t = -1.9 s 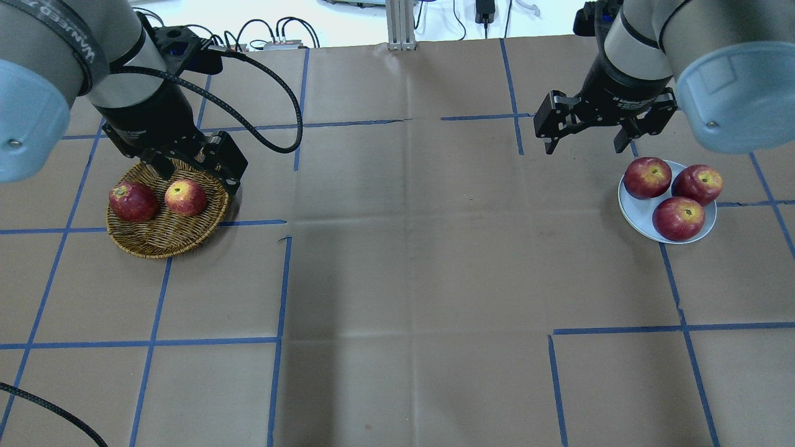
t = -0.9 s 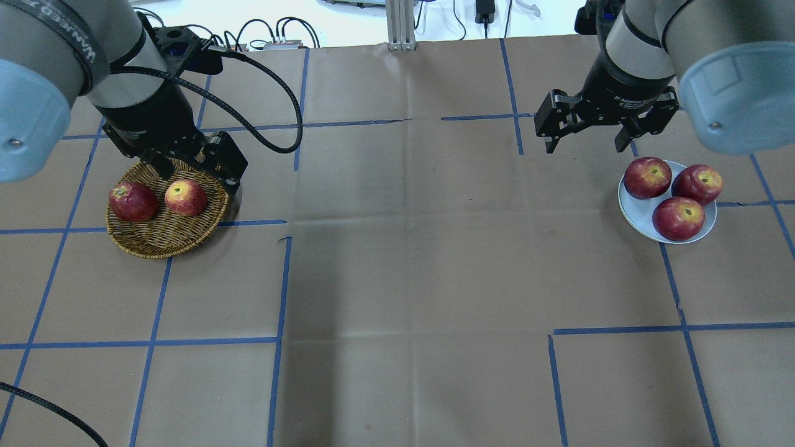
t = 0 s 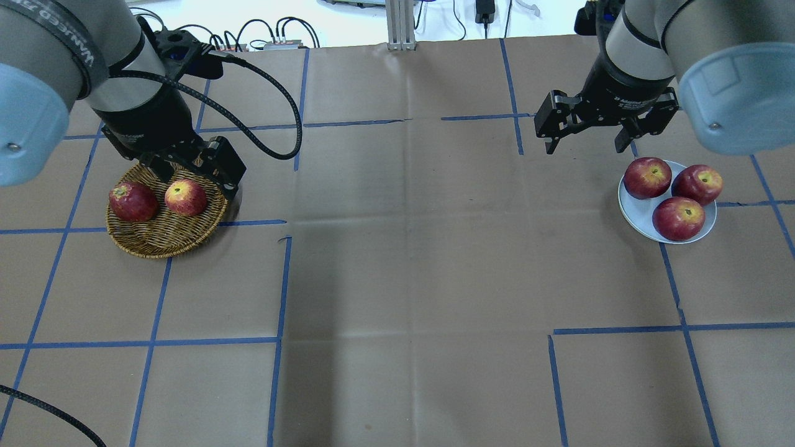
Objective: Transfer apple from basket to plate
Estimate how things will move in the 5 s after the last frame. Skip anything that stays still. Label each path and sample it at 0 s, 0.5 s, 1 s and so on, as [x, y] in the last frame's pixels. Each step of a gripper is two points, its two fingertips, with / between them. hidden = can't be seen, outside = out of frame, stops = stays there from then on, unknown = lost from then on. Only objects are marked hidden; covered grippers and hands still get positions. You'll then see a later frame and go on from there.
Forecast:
red-yellow apple: [185, 197] [185, 197] [185, 197] [185, 197] [185, 197] [185, 197] [185, 197] [186, 181] [235, 152] [313, 161] [374, 177]
robot's left gripper: [174, 180]/[232, 196] [178, 202]/[231, 216] [143, 205]/[188, 219] [145, 194]/[183, 209] [158, 189]/[191, 207] [166, 189]/[196, 206] [174, 193]/[195, 205] [176, 182]/[194, 192] [220, 151]/[241, 159] [309, 156]/[333, 160] [367, 177]/[390, 181]

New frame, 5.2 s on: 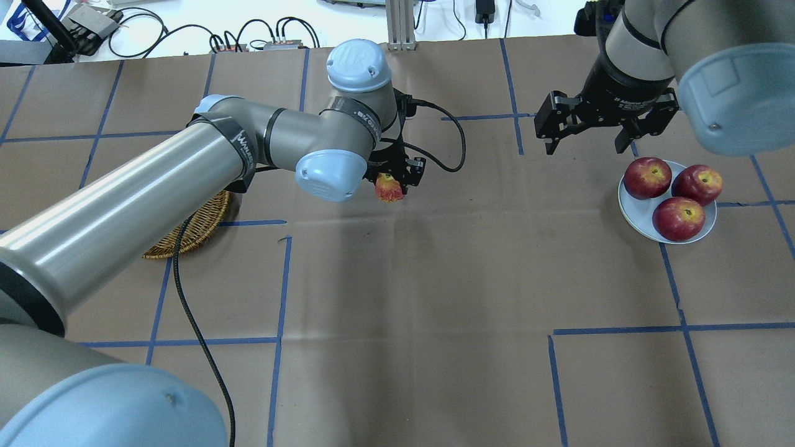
red-yellow apple: [390, 185] [406, 201] stops
robot's left gripper: [380, 185]/[403, 188] [396, 201]/[419, 205] [397, 207]/[421, 211] [389, 196]/[430, 202] [349, 167]/[396, 174] [237, 147]/[293, 155] [174, 153]/[236, 160] stops
robot's right gripper: [552, 148]/[615, 147] [552, 148]/[615, 147] [552, 148]/[615, 147] [551, 148]/[615, 147] [551, 149]/[614, 148] [550, 149]/[614, 148] [524, 145]/[585, 146] [438, 161]/[490, 162] [400, 180]/[446, 181] [390, 195]/[433, 196] [396, 201]/[429, 201]

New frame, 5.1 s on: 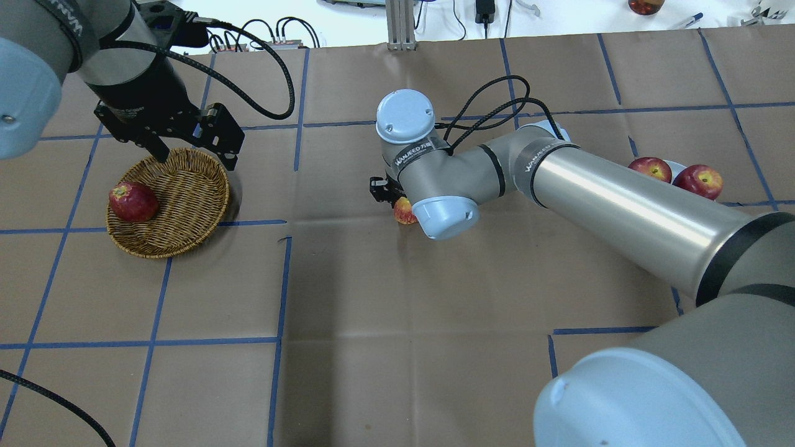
red-yellow apple: [410, 206] [478, 180] [546, 154] [611, 132] [644, 149] [677, 166] [693, 176] stops
robot's right gripper: [397, 202]/[428, 202] [404, 191]/[428, 191] [463, 153]/[490, 154] [605, 128]/[634, 126] [684, 156]/[711, 151] [683, 172]/[709, 168] [681, 172]/[708, 168] [676, 153]/[726, 145] [629, 128]/[684, 122] [564, 142]/[624, 140] [561, 131]/[625, 129]

